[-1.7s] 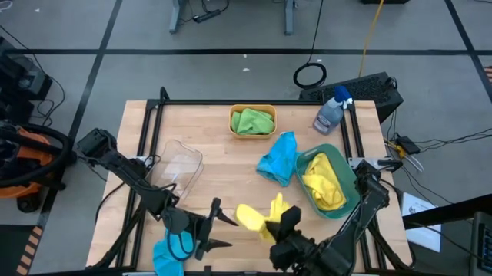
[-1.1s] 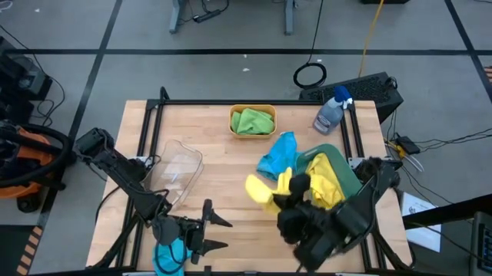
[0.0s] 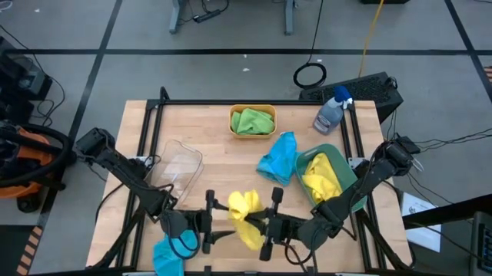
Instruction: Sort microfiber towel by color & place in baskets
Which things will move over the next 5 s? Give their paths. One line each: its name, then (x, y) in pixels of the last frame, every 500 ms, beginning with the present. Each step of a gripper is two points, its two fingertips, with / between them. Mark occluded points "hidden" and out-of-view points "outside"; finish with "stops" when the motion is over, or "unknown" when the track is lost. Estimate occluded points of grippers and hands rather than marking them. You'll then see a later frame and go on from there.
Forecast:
yellow microfiber towel: (246, 218) (238, 221) (229, 225) (224, 229) (220, 233) (217, 238) (217, 234) (220, 229) (225, 224) stops
robot's left gripper: (238, 211)/(236, 230) (233, 224)/(233, 225) (220, 229)/(220, 229) (220, 227)/(220, 228) (223, 227)/(223, 228) (225, 227)/(225, 228) (225, 230)/(224, 233) (213, 220)/(211, 237) (211, 207)/(211, 224) (214, 215)/(213, 220) (216, 221)/(216, 221)
robot's right gripper: (241, 216)/(241, 216) (240, 220)/(240, 219) (238, 223)/(238, 223) (230, 228)/(230, 225) (228, 238)/(228, 224) (220, 246)/(219, 225) (218, 231)/(218, 228) (222, 225)/(222, 225) (228, 227)/(228, 226) (228, 227)/(228, 226) (222, 219)/(223, 213)

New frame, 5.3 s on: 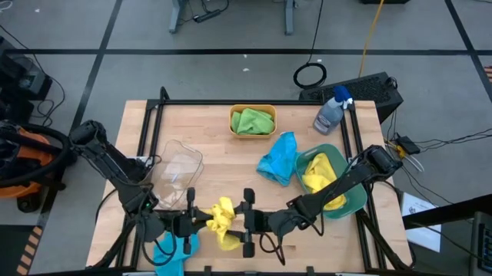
yellow microfiber towel: (223, 222) (223, 222) (247, 209) (272, 196) (289, 187) (303, 180) (316, 174) (319, 172) stops
robot's left gripper: (220, 219)/(220, 219) (224, 226)/(223, 227) (221, 224)/(218, 237) (210, 217)/(207, 237) (211, 214)/(209, 233) (212, 211)/(210, 230) stops
robot's right gripper: (220, 230)/(220, 216) (219, 227)/(220, 212) (221, 220)/(221, 217) (255, 208)/(255, 206) (310, 175)/(312, 174) (331, 179)/(333, 177) (319, 182)/(330, 175) (324, 189)/(335, 181) (318, 192)/(328, 185) (321, 177)/(321, 176) (317, 176)/(320, 175)

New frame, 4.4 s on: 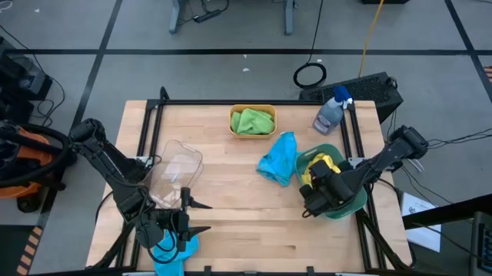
blue microfiber towel: (279, 159) (279, 159) (279, 159) (279, 159) (279, 157) (272, 159) (263, 163) (254, 169) (248, 183) (242, 197) (234, 210)
robot's left gripper: (212, 208)/(211, 227) (212, 208)/(211, 227) (212, 208)/(211, 227) (216, 207)/(214, 225) (216, 208)/(215, 226) (216, 208)/(215, 226) (216, 208)/(215, 226) (216, 208)/(214, 226) (216, 207)/(214, 226) (214, 211)/(212, 230) (213, 198)/(215, 218)
robot's right gripper: (319, 178)/(321, 177) (319, 178)/(321, 176) (282, 175)/(286, 171) (261, 181)/(268, 171) (271, 174)/(279, 162) (270, 182)/(277, 170) (270, 180)/(272, 176) (251, 185)/(251, 185) (240, 199)/(240, 199) (246, 204)/(246, 204) (246, 208)/(246, 207)

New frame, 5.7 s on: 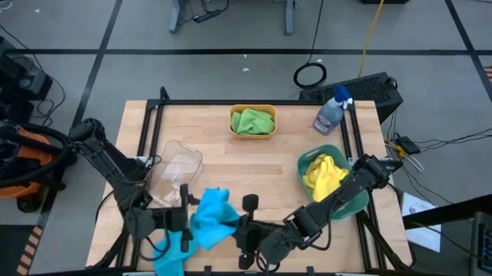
blue microfiber towel: (213, 218) (208, 227) (208, 224) (199, 207) (176, 163) (174, 150) (175, 152) (175, 157) (175, 165) (175, 175) (174, 182)
robot's left gripper: (216, 205)/(216, 224) (216, 228)/(213, 242) (217, 237)/(216, 239) (206, 217)/(206, 218) (180, 162)/(180, 163) (179, 149)/(179, 150) (176, 148)/(181, 153) (173, 152)/(182, 162) (175, 167)/(182, 178) (167, 178)/(172, 189) (165, 180)/(169, 193)
robot's right gripper: (220, 224)/(220, 223) (214, 223)/(214, 223) (213, 227)/(213, 221) (229, 225)/(232, 214) (232, 227)/(233, 217) (230, 222)/(232, 213) stops

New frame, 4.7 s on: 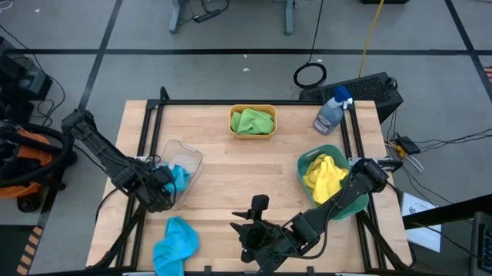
blue microfiber towel: (175, 247) (175, 247) (175, 247) (175, 247) (175, 247) (175, 247) (175, 247) (176, 247) (178, 246) (182, 243) (198, 209)
robot's left gripper: (165, 181)/(170, 193) (169, 181)/(171, 195) (171, 179)/(173, 190) (169, 172)/(172, 180) (167, 168)/(171, 184) (183, 174)/(185, 191) (187, 178)/(190, 195) (184, 231)/(179, 250) (184, 230)/(178, 247) (185, 239)/(184, 240) (198, 206)/(198, 207)
robot's right gripper: (231, 222)/(232, 213) (231, 222)/(232, 213) (231, 222)/(232, 213) (230, 222)/(232, 213) (218, 230)/(219, 220) (194, 241)/(193, 231) (195, 244)/(192, 226) (210, 253)/(206, 235) (210, 254)/(206, 236) (211, 256)/(207, 238) (208, 245)/(207, 227)

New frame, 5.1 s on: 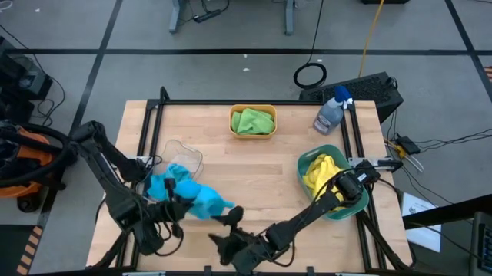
blue microfiber towel: (202, 200) (203, 197) (204, 209) (206, 216) (208, 220) (213, 219) (217, 218) (220, 212) (219, 205) (228, 202) (221, 202)
robot's left gripper: (199, 200)/(199, 201) (202, 201)/(202, 201) (196, 215)/(196, 216) (201, 214)/(201, 216) (207, 225)/(206, 226) (207, 227)/(207, 231) (200, 226)/(198, 242) (196, 222)/(197, 238) (209, 213)/(213, 227) (216, 190)/(223, 212) (224, 206)/(224, 207)
robot's right gripper: (208, 235)/(211, 218) (210, 206)/(218, 192) (214, 207)/(214, 206) (211, 233)/(211, 231) (208, 230)/(210, 220) (211, 226)/(211, 225) (224, 222)/(224, 222) (227, 216)/(228, 216) (227, 209)/(227, 209) (223, 213)/(223, 212) (223, 213)/(223, 212)

